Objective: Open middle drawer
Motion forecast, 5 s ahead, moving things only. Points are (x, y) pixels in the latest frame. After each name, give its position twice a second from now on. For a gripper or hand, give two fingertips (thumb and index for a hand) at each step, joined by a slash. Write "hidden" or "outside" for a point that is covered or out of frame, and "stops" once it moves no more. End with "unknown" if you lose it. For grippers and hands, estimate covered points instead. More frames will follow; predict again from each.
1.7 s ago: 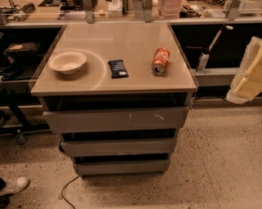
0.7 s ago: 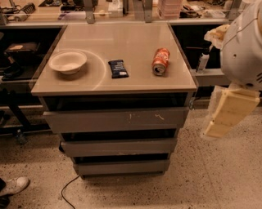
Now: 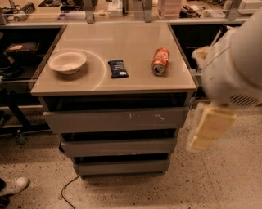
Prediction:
robot gripper: (192, 149)/(194, 54) (173, 160)/(176, 78) (155, 171)/(158, 101) (150, 176)/(155, 118) (147, 180)/(153, 131) (146, 181)/(152, 133) (142, 180)/(152, 136) (139, 178)/(151, 137) (138, 177)/(151, 138) (139, 177)/(152, 139) (140, 173)/(153, 137)

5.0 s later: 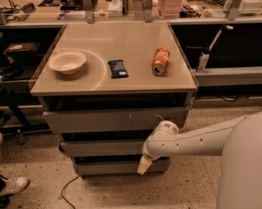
gray wooden drawer: (119, 144) (119, 144) (119, 144) (119, 144) (119, 146) (119, 147) (118, 149) (119, 153) stops
robot gripper: (140, 173)/(153, 137) (139, 171)/(151, 136) (138, 170)/(149, 136) (137, 171)/(147, 138) (138, 178)/(146, 142) (138, 182)/(145, 146) (139, 184)/(145, 147) (143, 191)/(149, 153) (148, 199)/(154, 159) (150, 203)/(156, 161) (144, 193)/(150, 153)
human hand: (0, 134)/(0, 145) (2, 131)/(2, 149) (3, 136)/(3, 156) (4, 142)/(2, 161) outside outside outside outside outside outside outside

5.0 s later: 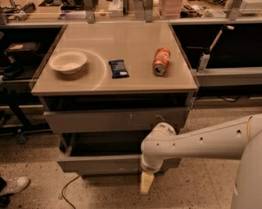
robot gripper: (144, 193)/(150, 153) (139, 186)/(144, 148) (138, 186)/(142, 150) (138, 189)/(141, 153) (139, 191)/(141, 156) (139, 193)/(142, 157) (140, 193)/(142, 157) (140, 193)/(142, 157) (140, 196)/(143, 159) (141, 199)/(144, 161) (142, 202)/(145, 164)

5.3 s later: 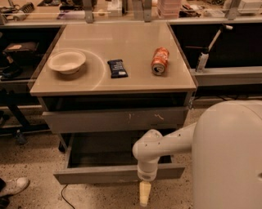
gray wooden drawer: (119, 161) (119, 162) (119, 164) (120, 165) (120, 167) (120, 169) (120, 171) (120, 172) (120, 172) (120, 174) (121, 179)
robot gripper: (143, 205)/(146, 166) (144, 207)/(147, 169) (144, 207)/(148, 172) (144, 207)/(148, 174) (145, 207)/(150, 177) (147, 207)/(151, 181) (149, 207)/(153, 185) (149, 207)/(154, 186) (150, 207)/(155, 187) (152, 207)/(156, 190) (154, 207)/(159, 198)

